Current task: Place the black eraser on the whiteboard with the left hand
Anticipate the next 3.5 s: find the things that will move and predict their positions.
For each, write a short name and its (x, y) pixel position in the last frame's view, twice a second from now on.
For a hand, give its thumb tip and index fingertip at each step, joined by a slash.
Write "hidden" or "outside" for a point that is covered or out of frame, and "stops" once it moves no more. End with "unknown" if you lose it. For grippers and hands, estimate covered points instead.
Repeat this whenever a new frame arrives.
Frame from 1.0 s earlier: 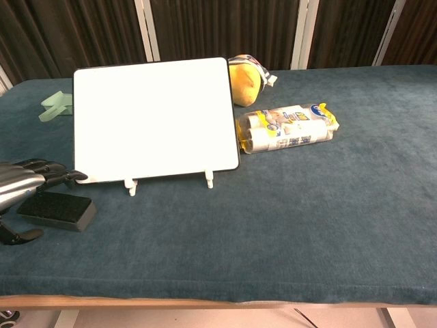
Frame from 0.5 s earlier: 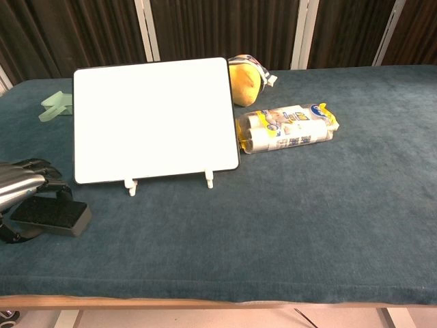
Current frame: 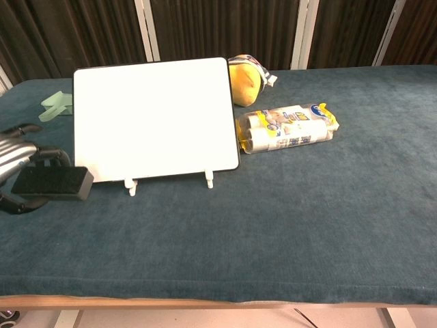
black eraser: (53, 183) (95, 107) (124, 96) (128, 102) (130, 106) (128, 105) (127, 107) (127, 109)
left robot hand: (47, 200)/(68, 169) (94, 126)/(101, 91) (122, 113)/(132, 81) (126, 117)/(138, 89) (126, 120)/(139, 91) (123, 124)/(143, 71) (112, 131)/(133, 71) outside

